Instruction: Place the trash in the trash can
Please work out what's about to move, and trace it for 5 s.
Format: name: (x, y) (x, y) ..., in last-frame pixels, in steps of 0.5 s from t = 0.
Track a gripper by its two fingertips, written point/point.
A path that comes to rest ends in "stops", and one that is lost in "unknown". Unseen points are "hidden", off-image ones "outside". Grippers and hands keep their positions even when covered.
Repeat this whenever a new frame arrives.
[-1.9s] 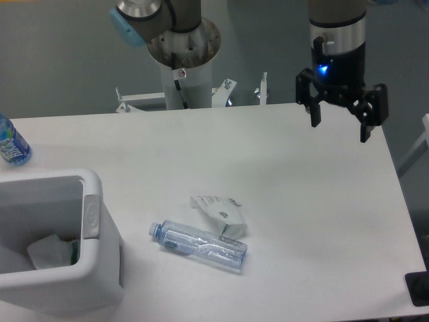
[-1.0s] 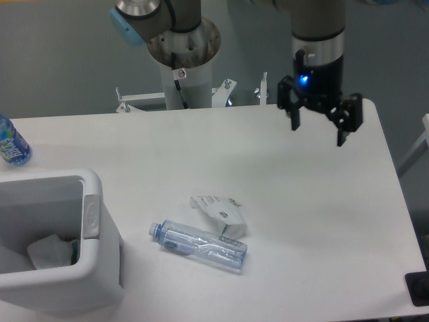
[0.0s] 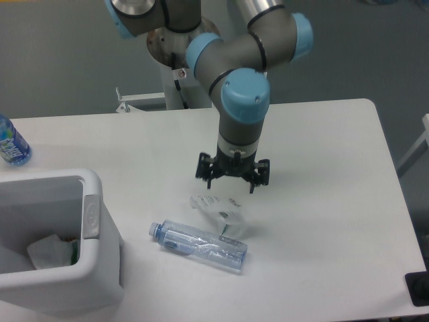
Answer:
white plastic wrapper: (221, 215) (221, 215) (224, 216) (233, 219) (243, 223) (253, 223) (259, 223) (177, 232) (57, 228) (14, 221) (52, 252)
gripper: (248, 190)/(209, 186) (235, 208)/(198, 212) (236, 214)/(205, 217) (231, 216)/(217, 217) (231, 214)/(231, 214) (250, 204)/(250, 204) (259, 199)/(259, 199) (212, 197)/(212, 197) (52, 185)/(52, 185) (19, 188)/outside (29, 188)/outside

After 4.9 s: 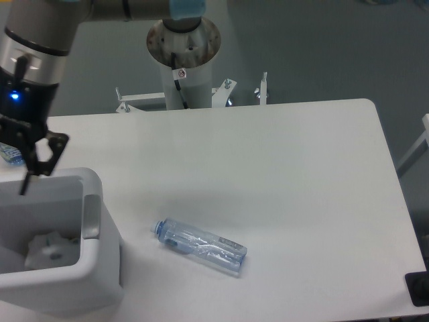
clear plastic bottle: (200, 246) (200, 246) (200, 246) (200, 246) (200, 246) (201, 245) (201, 241) (202, 237) (195, 234) (159, 231) (124, 229)
gripper: (26, 188)/outside (159, 203)/(102, 201) (256, 208)/(218, 229) (252, 221)/(223, 246) (248, 237)/(222, 262) (249, 248)/(225, 273) (246, 247)/(222, 272) (234, 253)/(219, 267) (241, 250)/(226, 264) (291, 252)/(269, 267) (198, 247)/(160, 254)

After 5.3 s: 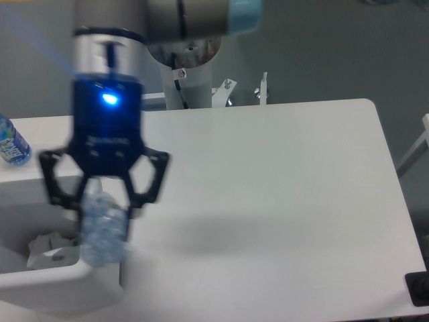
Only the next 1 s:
clear plastic bottle: (104, 228) (81, 236) (59, 244)
gripper: (130, 240)/(87, 242) (37, 231)/outside (39, 239)/outside

